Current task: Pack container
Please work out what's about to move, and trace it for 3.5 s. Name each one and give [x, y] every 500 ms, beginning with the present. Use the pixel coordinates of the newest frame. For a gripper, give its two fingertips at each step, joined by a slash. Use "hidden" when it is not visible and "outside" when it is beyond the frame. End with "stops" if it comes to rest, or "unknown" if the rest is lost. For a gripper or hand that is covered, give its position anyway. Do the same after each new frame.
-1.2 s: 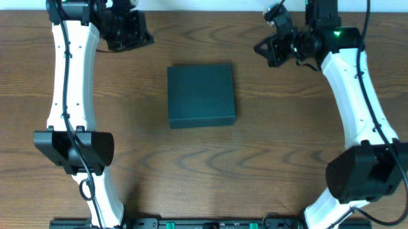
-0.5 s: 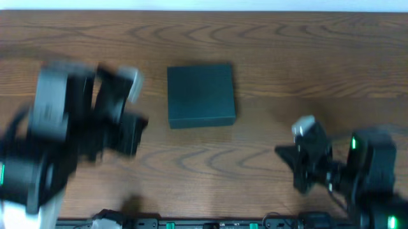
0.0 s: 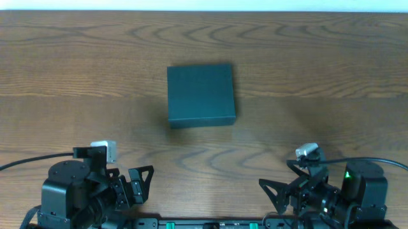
left gripper: [152, 167]/[117, 169] [140, 156]/[100, 160] [128, 145]/[82, 150] [131, 144]/[86, 149] [135, 144]/[91, 149] stops
right gripper: [259, 181]/[287, 162] [259, 180]/[287, 163] [259, 179]/[287, 163] [259, 179]/[287, 163] [259, 179]/[287, 163] [267, 158]/[299, 155] [260, 167]/[283, 164] [259, 166]/[282, 164]

